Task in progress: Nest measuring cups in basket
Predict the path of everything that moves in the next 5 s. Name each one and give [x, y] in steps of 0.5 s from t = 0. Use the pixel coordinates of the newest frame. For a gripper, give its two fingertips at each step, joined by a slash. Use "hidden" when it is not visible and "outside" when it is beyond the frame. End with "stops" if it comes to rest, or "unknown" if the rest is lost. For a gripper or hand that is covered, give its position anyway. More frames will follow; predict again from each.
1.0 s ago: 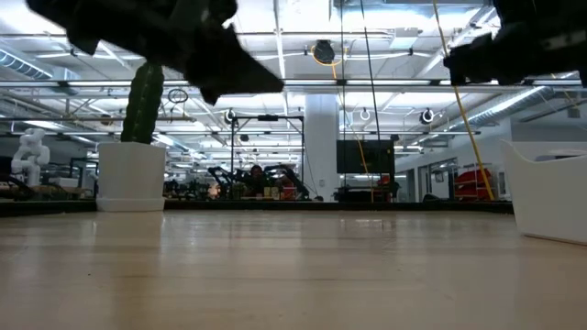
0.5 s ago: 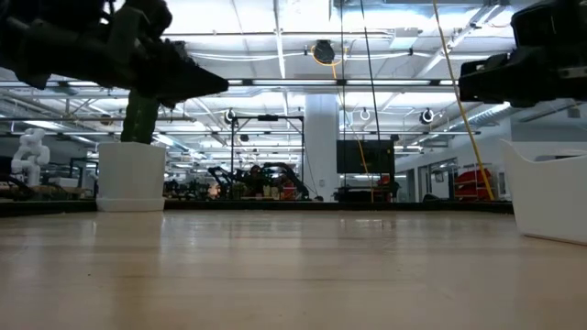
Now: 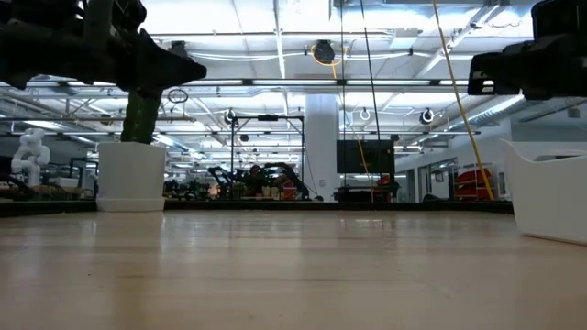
robot's left gripper: [209, 70]/[209, 70] [207, 69]/[207, 69] [206, 76]/[206, 76] [178, 66]/[178, 66] [155, 60]/[155, 60] [144, 81]/[143, 81] [141, 78]/[141, 78] stops
robot's right gripper: [483, 64]/[483, 64] [491, 75]/[491, 75] [492, 74]/[492, 74] [489, 68]/[489, 68] [498, 51]/[498, 51] [481, 64]/[481, 64] [466, 76]/[466, 76] stops

